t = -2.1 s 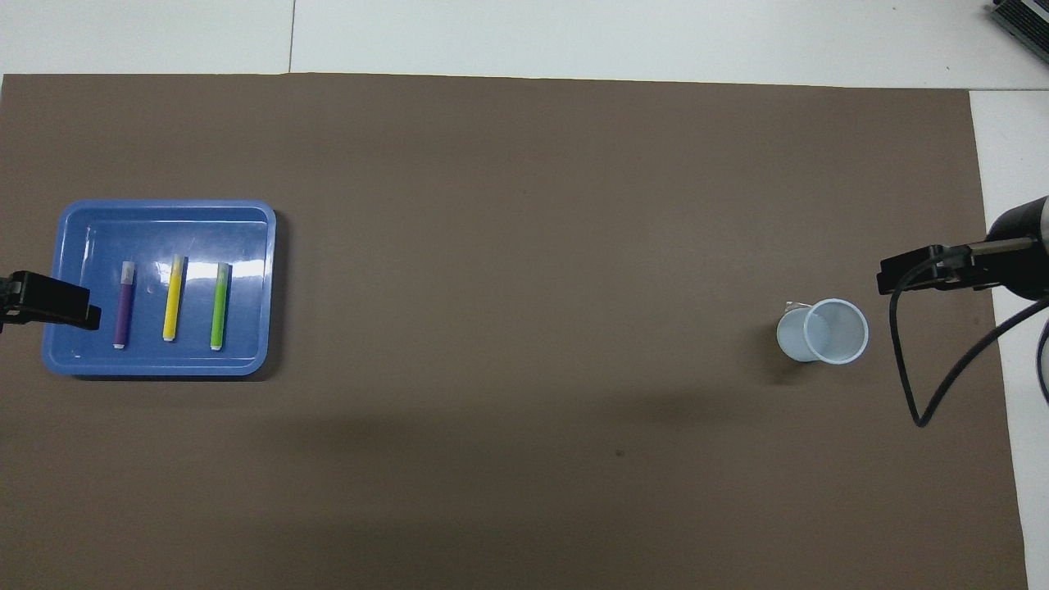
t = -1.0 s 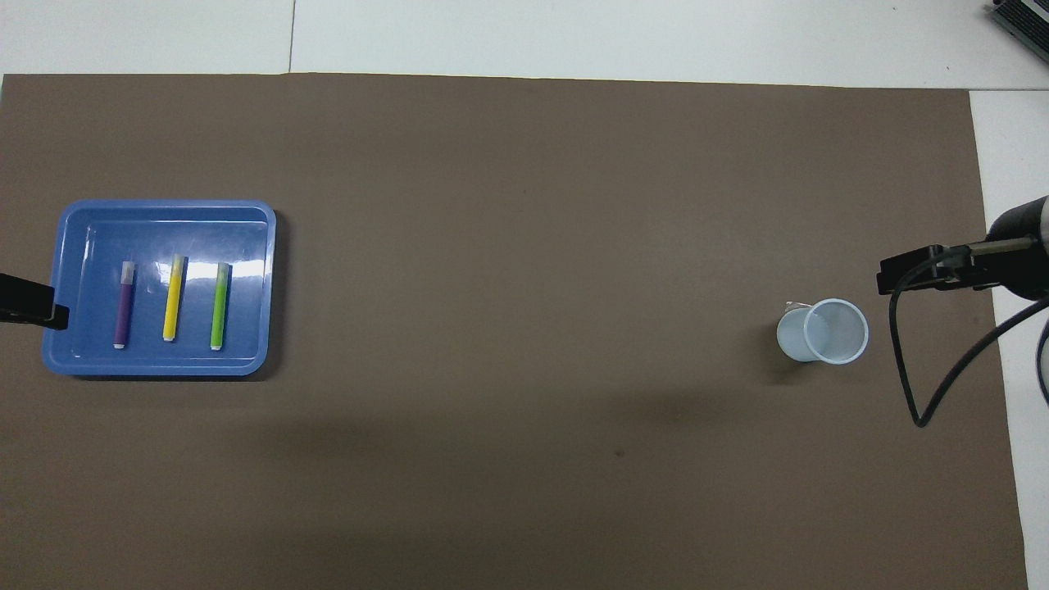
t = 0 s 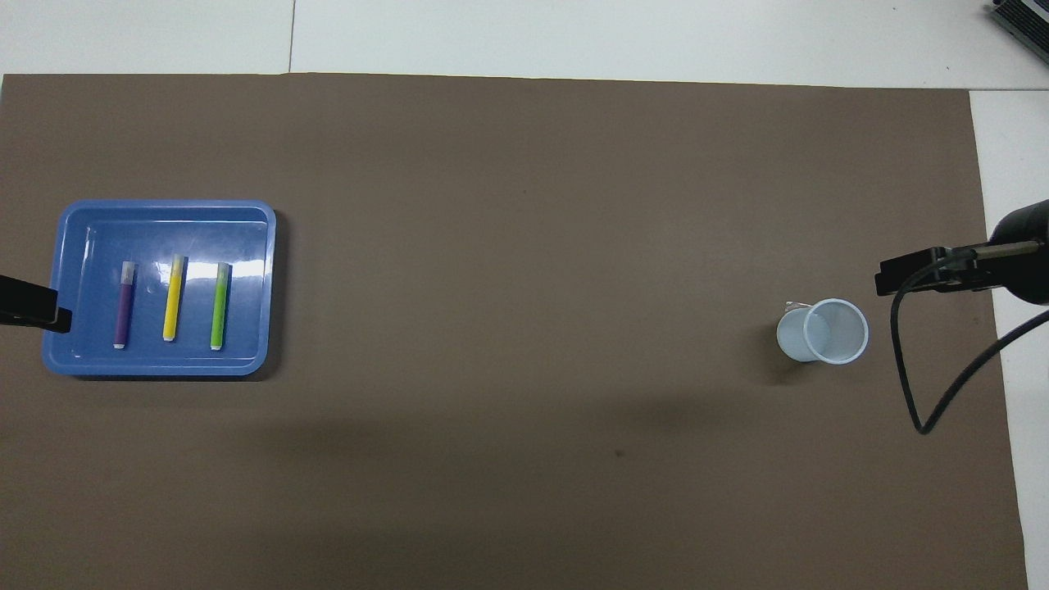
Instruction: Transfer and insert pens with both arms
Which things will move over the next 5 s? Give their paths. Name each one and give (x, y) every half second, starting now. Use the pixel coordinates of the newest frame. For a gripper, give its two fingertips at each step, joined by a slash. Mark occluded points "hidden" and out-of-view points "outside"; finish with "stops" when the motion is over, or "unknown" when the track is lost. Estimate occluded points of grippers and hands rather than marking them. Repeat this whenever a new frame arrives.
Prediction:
green pen: (220, 306) (220, 306) (220, 306) (220, 306) (220, 306) (220, 306) (220, 306) (222, 305) (218, 297) (211, 280) (237, 268)
robot's left gripper: (59, 321)/outside (95, 338)/(9, 346) (142, 338)/(66, 341) (183, 311)/(117, 312) (211, 295)/(150, 296) (234, 285)/(178, 287) (233, 284)/(203, 284) (228, 282)/(219, 282) (227, 276)/(217, 276) (210, 247)/(199, 251) (240, 237)/(232, 247)
robot's right gripper: (975, 279)/(885, 283) (959, 281)/(871, 289) (935, 285)/(852, 295) (899, 297)/(821, 308) (891, 309)/(814, 320) (883, 310)/(806, 323) (882, 313)/(805, 325) (876, 317)/(800, 330) (853, 322)/(780, 333) (836, 324)/(766, 334) (803, 323)/(736, 330)

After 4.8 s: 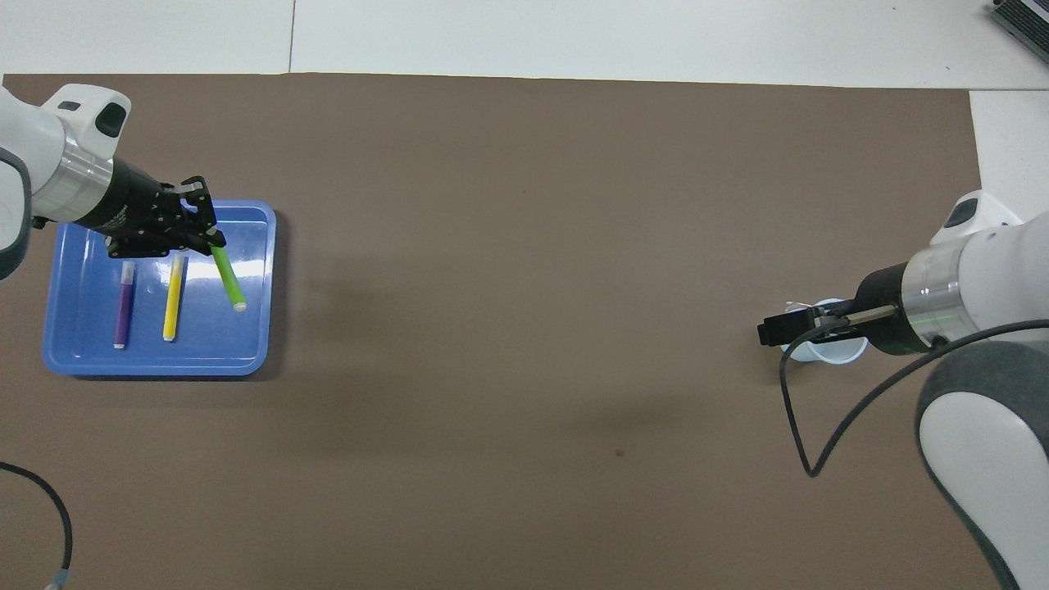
green pen: (225, 270) (263, 264) (294, 254) (340, 274) (378, 314) (390, 325) (393, 328) (394, 329) (396, 333) stops
robot's left gripper: (231, 236)/(222, 245) (260, 237)/(254, 249) (292, 241)/(288, 255) (334, 273)/(330, 287) (363, 310)/(359, 324) (376, 321)/(372, 334) (377, 322)/(373, 335) (379, 325)/(376, 339) (379, 331)/(376, 344) stops
robot's right gripper: (828, 324)/(759, 334) (741, 323)/(677, 314) (613, 326)/(551, 286) (509, 338)/(444, 294) (458, 370)/(381, 347) (457, 352)/(382, 328) (467, 328)/(400, 302) (459, 330)/(398, 307) (452, 332)/(398, 312) (442, 333)/(398, 318) (431, 330)/(407, 322)

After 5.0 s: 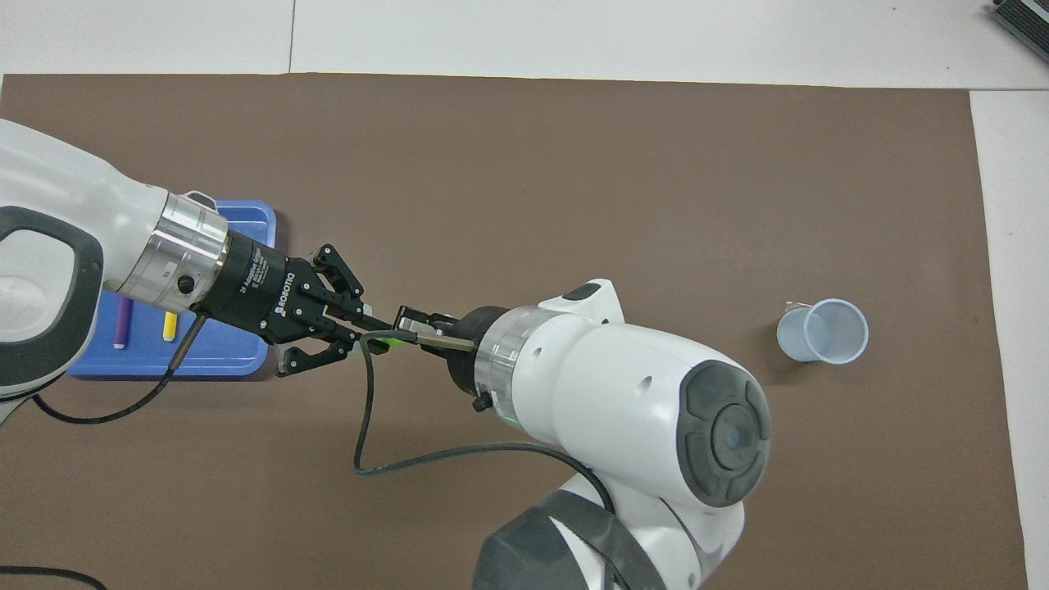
green pen: (400, 336) (409, 339) (481, 335) (619, 333) (798, 311) (832, 306) (844, 310) (845, 317) (820, 330) (814, 331) hidden
robot's left gripper: (384, 331)/(381, 345) (384, 337)/(384, 338) (379, 330)/(377, 339) (329, 315)/(315, 350) (232, 305)/(201, 344) (161, 299)/(121, 322) (131, 284)/(90, 299) (148, 273)/(109, 286) (175, 270)/(139, 280) (188, 267)/(154, 274) (180, 269)/(143, 273)
robot's right gripper: (433, 330)/(405, 321) (430, 330)/(414, 325) (486, 325)/(470, 323) (627, 316)/(612, 320) (808, 290)/(796, 300) (844, 283)/(833, 293) (844, 290)/(834, 301) (855, 303)/(845, 312) (862, 291)/(823, 327) (843, 271)/(796, 321) (762, 278)/(703, 317)

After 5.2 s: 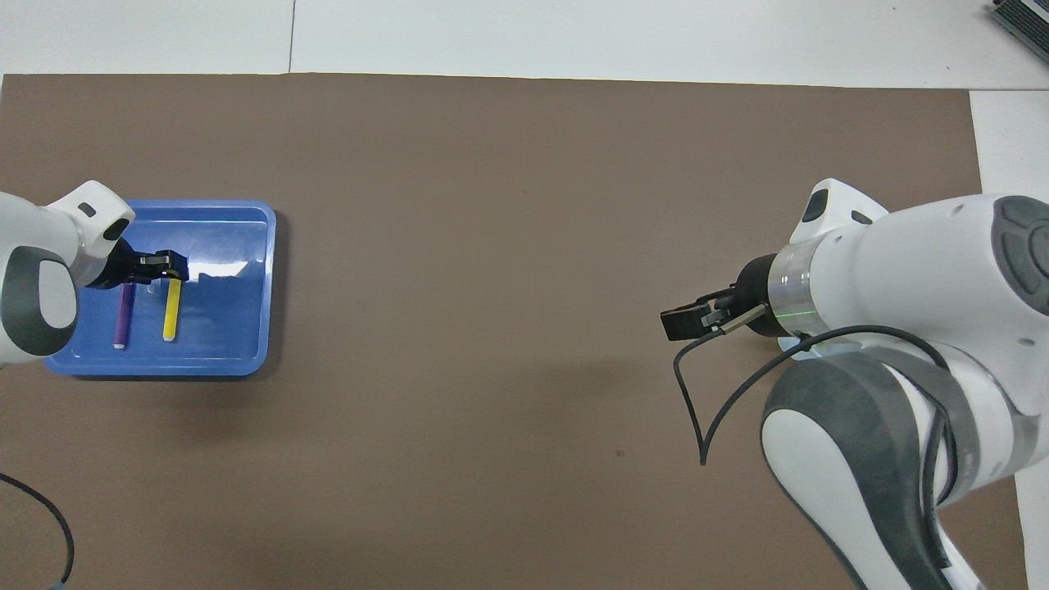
yellow pen: (174, 298) (174, 298) (172, 298) (170, 295) (171, 281) (227, 264) (282, 268) (320, 274) (352, 292) (356, 301) (363, 306)
robot's left gripper: (183, 272)/(147, 276) (188, 278)/(161, 280) (178, 279)/(168, 279) (176, 277)/(166, 278) (180, 253)/(170, 257) (235, 242)/(227, 251) (278, 260)/(272, 273) (314, 267)/(311, 280) (348, 295)/(344, 308) (349, 301)/(345, 314) (354, 307)/(350, 319)
robot's right gripper: (734, 291)/(671, 319) (656, 320)/(589, 322) (591, 340)/(523, 323) (582, 333)/(515, 314) (569, 340)/(503, 318) (565, 342)/(499, 318) (523, 352)/(456, 320) (435, 358)/(364, 326) (402, 342)/(330, 318) (415, 313)/(359, 295) (419, 306)/(367, 288)

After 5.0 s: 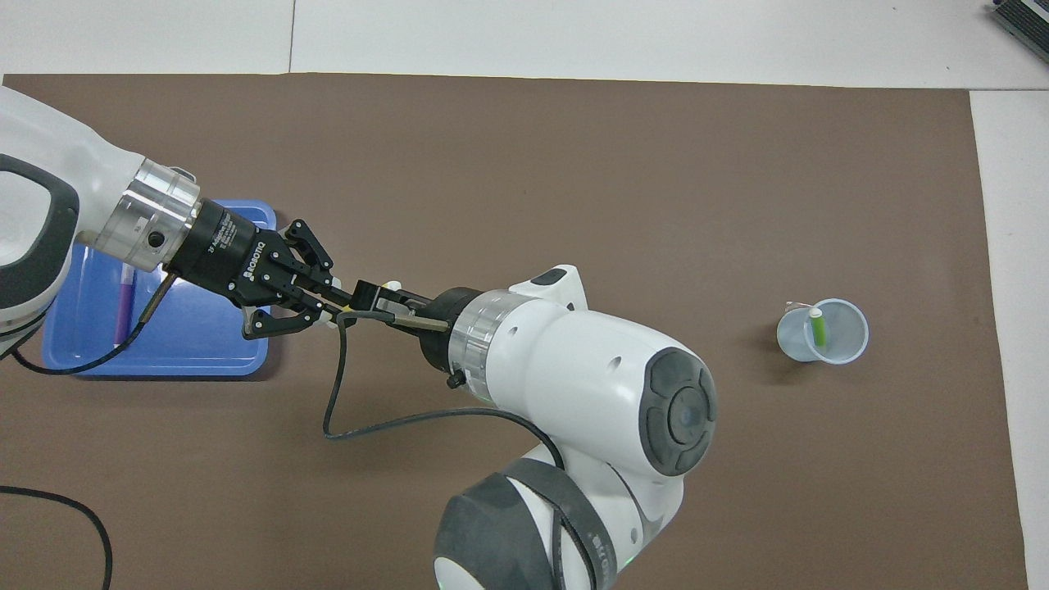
yellow pen: (362, 305) (372, 315) (377, 318) (377, 318) (379, 318) (380, 320) (450, 331) (622, 328) (778, 306) (818, 314) (828, 320)
robot's left gripper: (354, 307)/(350, 319) (363, 315)/(359, 328) (369, 318)/(365, 331) (370, 318)/(366, 331) (371, 319)/(367, 332) (372, 321)/(368, 333) (385, 314)/(375, 349) (369, 282)/(348, 354) (329, 291)/(297, 361) (240, 294)/(191, 349) (157, 279)/(99, 312)
robot's right gripper: (419, 307)/(367, 289) (417, 305)/(372, 289) (412, 304)/(375, 291) (411, 312)/(366, 298) (396, 314)/(373, 307) (390, 313)/(376, 309) (464, 321)/(451, 320) (628, 322)/(616, 327) (789, 295)/(781, 305) (821, 304)/(815, 315) (829, 309)/(823, 322)

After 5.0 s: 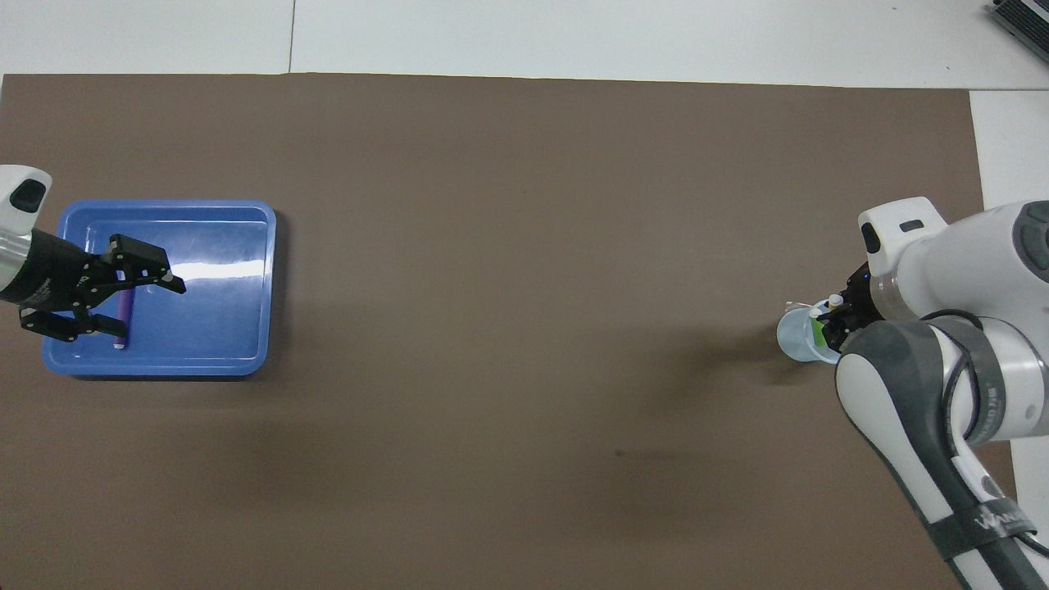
purple pen: (125, 305) (125, 305) (125, 305) (125, 305) (125, 305) (126, 305) (131, 305) (137, 303) (154, 286) (187, 256) (268, 253)
robot's left gripper: (160, 280)/(103, 315) (109, 272)/(46, 291) (128, 267)/(72, 279) (137, 270)/(83, 279) (156, 286)/(105, 289) (153, 285)/(129, 285) (145, 286)/(122, 286) (142, 285)/(132, 285) (158, 255)/(148, 257) (205, 230)/(198, 238) (265, 240)/(260, 252)
robot's right gripper: (829, 310)/(824, 321) (837, 292)/(813, 339) (831, 281)/(799, 338) (790, 273)/(750, 325) (699, 293)/(641, 309) (593, 317)/(529, 299) (555, 323)/(489, 302) (551, 322)/(485, 300) (550, 323)/(486, 298) (538, 317)/(474, 290) (521, 315)/(458, 284)

